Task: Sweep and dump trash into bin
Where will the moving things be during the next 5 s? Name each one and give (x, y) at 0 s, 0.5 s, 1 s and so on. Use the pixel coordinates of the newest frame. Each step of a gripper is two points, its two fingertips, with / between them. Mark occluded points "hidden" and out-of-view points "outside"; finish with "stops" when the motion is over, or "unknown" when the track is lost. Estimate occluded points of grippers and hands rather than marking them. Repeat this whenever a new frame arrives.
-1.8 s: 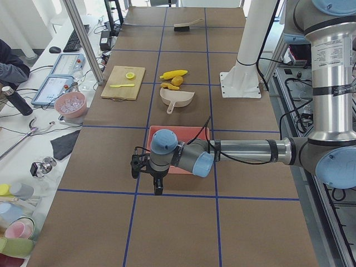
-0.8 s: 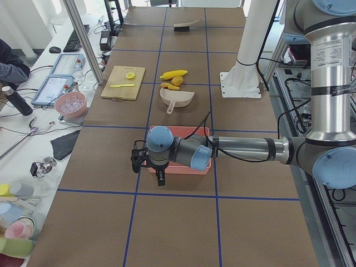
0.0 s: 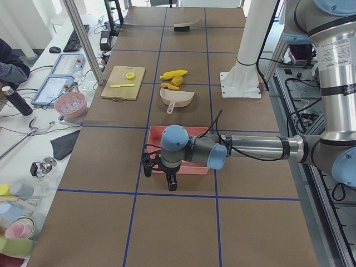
robot's left gripper: (170, 186)/(166, 167) (173, 189)/(169, 170) (172, 188)/(169, 169) (168, 184)/(167, 165) (166, 172)/(167, 153) (165, 157)/(170, 140) (162, 134)/(170, 120) (167, 121)/(177, 109) (166, 112)/(179, 104) (166, 106)/(180, 101) (161, 105)/(176, 103)
robot's right gripper: (173, 11)/(173, 6) (173, 10)/(174, 6) (174, 10)/(175, 6) (178, 11)/(178, 7) (188, 18)/(186, 14) (194, 23)/(192, 18) (195, 25)/(193, 20) (193, 27)/(191, 22) (194, 29)/(192, 25) (197, 32)/(195, 27) (198, 31)/(196, 26)

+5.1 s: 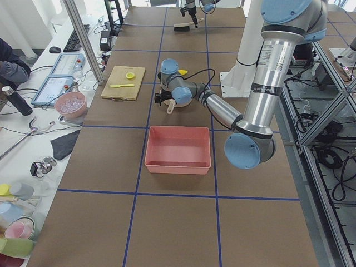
beige hand brush with black bristles: (186, 26) (186, 26) (186, 26) (186, 26) (186, 26) (186, 25) (185, 24) (179, 23) (170, 23) (164, 29) (164, 35)
robot's left gripper: (161, 105)/(175, 103) (162, 106)/(176, 107) (163, 108)/(177, 109) (162, 111)/(176, 112) stops
robot's right gripper: (198, 31)/(196, 26) (200, 30)/(198, 25) (201, 29)/(199, 25) (199, 28)/(197, 24) (196, 29)/(194, 26) (196, 29)/(195, 26) (195, 28)/(195, 26) (190, 26)/(189, 25) (180, 27)/(180, 26) (175, 32)/(174, 31) (173, 35)/(173, 34)

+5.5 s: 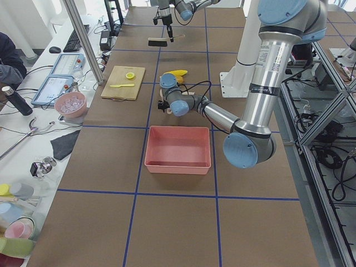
beige hand brush with black bristles: (163, 41) (167, 49) (171, 56) (175, 59) (177, 61) (178, 63) (179, 65) (179, 67) (179, 69) (177, 72) (175, 75)
yellow toy corn cob: (174, 74) (174, 74) (174, 74) (174, 74) (174, 74) (174, 74) (174, 74) (174, 75) (175, 75) (175, 79) (176, 82)
brown toy potato: (177, 81) (177, 81) (177, 81) (177, 81) (177, 81) (177, 81) (177, 81) (177, 81) (178, 81) (180, 84) (182, 86)
robot's right gripper: (174, 44)/(174, 43) (178, 54)/(178, 53) (182, 61)/(182, 59) (185, 62)/(185, 61) (190, 65)/(190, 63) (191, 67)/(191, 65) (190, 69)/(190, 67) (190, 70)/(190, 68) (189, 73)/(189, 71) (186, 77)/(187, 75) (185, 79)/(185, 78)

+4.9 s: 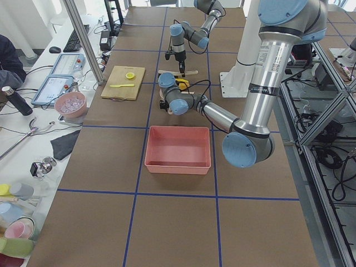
beige hand brush with black bristles: (175, 75) (177, 77) (179, 79) (180, 81) (180, 83) (181, 85) (183, 85) (184, 85) (185, 81) (185, 78) (183, 72)
yellow toy corn cob: (176, 82) (176, 84) (176, 86) (176, 87) (176, 89) (176, 90) (175, 91) stops
brown toy potato: (181, 86) (183, 88) (184, 90) (185, 91) (186, 91) (186, 92) (186, 94) stops
robot's right gripper: (185, 79)/(185, 77) (186, 81)/(186, 79) (188, 83)/(189, 82) (189, 85)/(189, 83) (189, 87)/(190, 85) (190, 88)/(191, 87) (192, 90)/(192, 89) (193, 90)/(193, 89) (195, 90)/(195, 89) (195, 82)/(196, 82) (193, 78)/(194, 77)

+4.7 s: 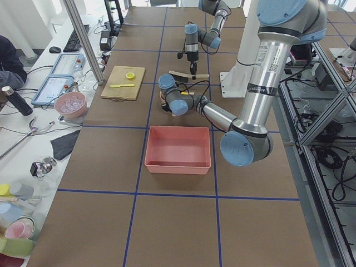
beige hand brush with black bristles: (185, 77) (181, 70) (179, 62) (179, 51) (179, 40) (178, 37) (178, 36) (178, 36) (178, 38) (177, 40) (177, 42)
beige dustpan: (176, 99) (176, 99) (176, 98) (176, 97) (176, 95) (177, 91) (179, 84) (179, 81) (173, 95) (167, 110) (162, 123)
yellow toy corn cob: (174, 92) (173, 92) (173, 91) (173, 89) (173, 88) (173, 83) (172, 76) (170, 73) (164, 89) (159, 104) (154, 118)
brown toy potato: (185, 95) (185, 95) (185, 94) (185, 93) (185, 92) (186, 88) (186, 83) (186, 81) (181, 96) (177, 111) (173, 124)
robot's left gripper: (172, 113)/(179, 112) (173, 112)/(178, 112) (173, 112)/(178, 111) (173, 111)/(178, 110) (173, 109)/(178, 109) (174, 106)/(179, 106) (176, 101)/(181, 101) (177, 97)/(182, 96) (171, 107)/(176, 106) (172, 129)/(178, 127) (178, 149)/(184, 146)
robot's right gripper: (195, 82)/(196, 81) (192, 75)/(192, 74) (189, 67)/(190, 65) (190, 53)/(191, 51) (190, 44)/(190, 42) (190, 39)/(190, 37) (190, 36)/(190, 35) (188, 40)/(188, 39) (189, 42)/(189, 40) (188, 44)/(188, 43) (187, 46)/(187, 44)

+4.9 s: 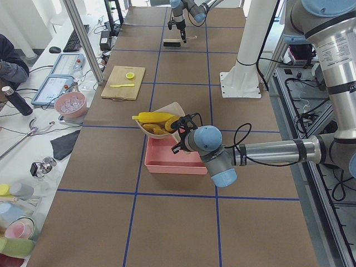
beige dustpan: (161, 122) (168, 129) (174, 136) (181, 143) (183, 148) (185, 153) (188, 154) (190, 155) (190, 151) (181, 133) (170, 110)
yellow toy corn cob: (154, 117) (160, 125) (166, 132) (172, 140) (175, 141) (177, 142) (178, 141) (179, 140) stops
brown toy potato: (172, 123) (179, 130) (186, 137) (192, 144) (195, 146) (197, 147) (194, 142) (191, 141) (196, 153) stops
tan toy ginger root: (155, 129) (162, 136) (168, 143) (175, 150) (177, 152) (179, 154) (180, 152) (181, 151) hidden hidden (184, 149)
robot's left gripper: (178, 147)/(183, 143) (188, 162)/(193, 158) (199, 162)/(204, 157) (201, 163)/(207, 158) (206, 165)/(211, 160) (207, 165)/(212, 161) (209, 165)/(215, 161) (211, 167)/(216, 163) (210, 163)/(216, 159) (196, 147)/(203, 144) (176, 125)/(183, 123)
robot's right gripper: (187, 45)/(187, 44) (187, 46)/(187, 44) (186, 47)/(186, 45) (185, 47)/(185, 44) (183, 45)/(184, 40) (173, 32)/(175, 27) (166, 16)/(167, 11) (167, 5)/outside (169, 7)/(171, 1) (168, 8)/(170, 3) (169, 9)/(171, 4)

